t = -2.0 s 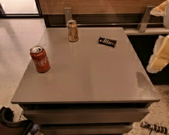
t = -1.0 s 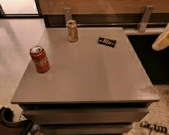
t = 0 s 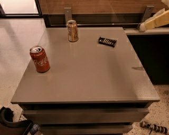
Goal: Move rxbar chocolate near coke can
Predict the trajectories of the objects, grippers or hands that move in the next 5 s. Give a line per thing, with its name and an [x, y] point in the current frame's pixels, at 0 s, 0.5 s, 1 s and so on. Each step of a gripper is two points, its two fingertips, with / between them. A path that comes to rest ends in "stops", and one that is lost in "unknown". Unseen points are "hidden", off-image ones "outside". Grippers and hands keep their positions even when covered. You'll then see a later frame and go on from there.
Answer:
white gripper with yellow fingers: [140, 27]/[162, 0] [133, 30]/[150, 5] [125, 33]/[139, 10] [119, 36]/[130, 14] [115, 40]/[125, 18] [112, 42]/[123, 21] [110, 44]/[120, 25] [108, 47]/[118, 29] [106, 49]/[116, 32] [105, 49]/[114, 35] [105, 46]/[111, 37]

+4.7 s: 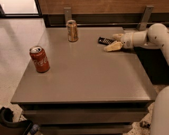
black rxbar chocolate bar: [107, 42] [106, 42] [106, 41] [106, 41] [106, 41] [106, 41] [111, 36] [115, 31] [111, 36] [100, 48] [89, 56]
white gripper with yellow fingers: [105, 49]/[113, 36] [106, 45]/[110, 38] [106, 43]/[109, 38] [106, 43]/[109, 38] [106, 43]/[109, 38] [106, 43]/[109, 38] [111, 39]/[114, 32] [115, 34]/[119, 26] [111, 39]/[115, 30] [100, 51]/[104, 43] [89, 60]/[93, 51]

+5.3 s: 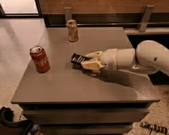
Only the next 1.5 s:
black rxbar chocolate bar: [82, 61] [73, 70] [69, 74] [68, 74]
white gripper with yellow fingers: [82, 64]/[86, 56] [72, 74]/[77, 65] [68, 78]/[73, 68] [67, 78]/[72, 68]

